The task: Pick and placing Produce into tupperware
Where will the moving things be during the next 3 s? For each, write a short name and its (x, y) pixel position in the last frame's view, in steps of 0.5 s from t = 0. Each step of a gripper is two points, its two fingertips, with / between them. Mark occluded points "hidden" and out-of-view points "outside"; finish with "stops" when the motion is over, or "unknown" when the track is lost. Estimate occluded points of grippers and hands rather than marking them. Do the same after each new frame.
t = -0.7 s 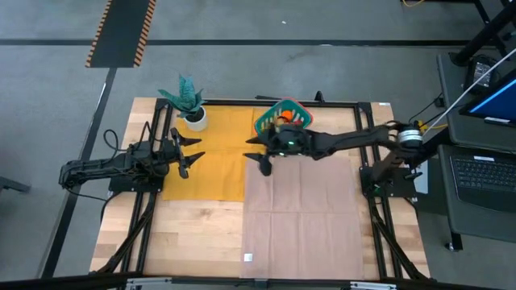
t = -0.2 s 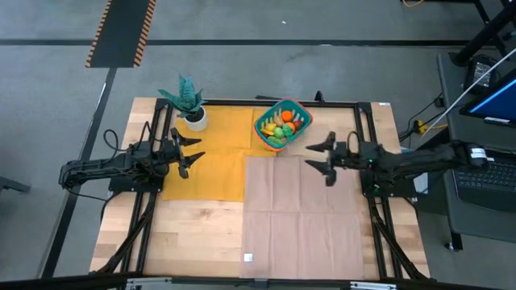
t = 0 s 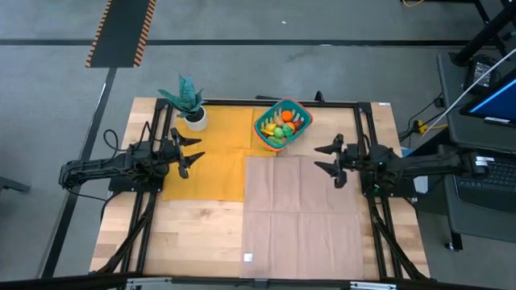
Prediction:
robot's right gripper: (314, 163)/(314, 150) (324, 155)/(325, 143) (325, 149)/(328, 138) (324, 150)/(328, 138) (324, 157)/(325, 145) stops

